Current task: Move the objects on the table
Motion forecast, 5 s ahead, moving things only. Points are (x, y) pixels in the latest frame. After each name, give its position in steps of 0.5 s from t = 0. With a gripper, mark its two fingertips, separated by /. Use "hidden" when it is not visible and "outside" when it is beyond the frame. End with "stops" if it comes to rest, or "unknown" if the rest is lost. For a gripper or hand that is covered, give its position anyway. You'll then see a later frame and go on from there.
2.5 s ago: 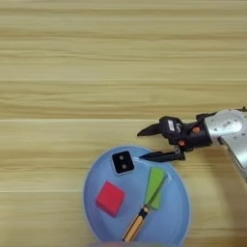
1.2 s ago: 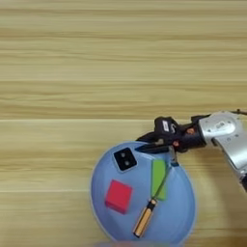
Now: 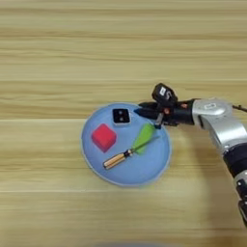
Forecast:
blue round plate: (126, 144) (126, 135) stops
red cube: (104, 137) (105, 127) stops
small black and silver camera: (122, 117) (124, 111) stops
green rectangular block: (144, 139) (144, 132) stops
orange-handled screwdriver: (131, 152) (130, 143) stops
black robot gripper: (139, 105)/(134, 111) (142, 100)/(137, 105) (142, 99)/(137, 105) (141, 97)/(135, 107) (142, 81)/(129, 99) (130, 78)/(119, 109) (127, 84)/(118, 115) (125, 89)/(116, 120) (120, 92)/(113, 125) (117, 93)/(111, 128) (108, 102)/(103, 137)

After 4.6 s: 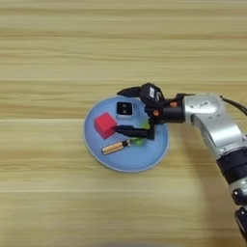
red cube: (106, 126) (106, 126) (106, 126) (106, 124) (105, 123) (109, 95) (136, 77) (161, 72) (173, 82) (173, 89) (172, 92)
black robot gripper: (117, 93)/(111, 128) (106, 104)/(101, 139) (105, 106)/(96, 138) (105, 111)/(98, 134) (107, 110)/(98, 133) (111, 84)/(101, 104) (140, 66)/(127, 83) (167, 62)/(151, 77) (179, 74)/(162, 86) (180, 82)/(163, 93) (179, 84)/(162, 96)

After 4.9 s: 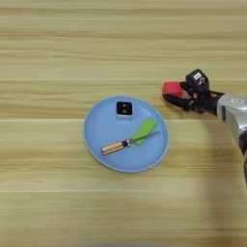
black robot gripper: (179, 84)/(162, 95) (179, 84)/(162, 96) (176, 81)/(159, 94) (172, 70)/(154, 87) (167, 59)/(148, 80) (157, 53)/(140, 81) (148, 62)/(138, 97) (142, 83)/(139, 121) (126, 121)/(130, 161) (123, 130)/(125, 159) (123, 137)/(124, 152)

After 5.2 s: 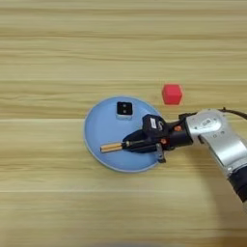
orange-handled screwdriver: (130, 144) (128, 127) (137, 85) (161, 65) (173, 69) (179, 73) (190, 75) (195, 81) (196, 88) (198, 93) (200, 98)
black robot gripper: (123, 140)/(123, 149) (122, 123)/(122, 131) (133, 80)/(130, 85) (157, 61)/(154, 65) (169, 64)/(166, 68) (175, 69)/(172, 72) (186, 70)/(183, 74) (192, 76)/(189, 79) (193, 81)/(189, 86) (196, 85)/(188, 92) (198, 88)/(187, 98)

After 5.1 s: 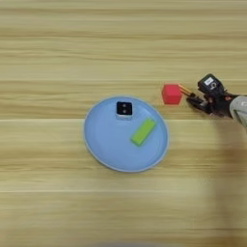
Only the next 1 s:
black robot gripper: (198, 89)/(186, 99) (201, 76)/(180, 92) (198, 61)/(173, 79)

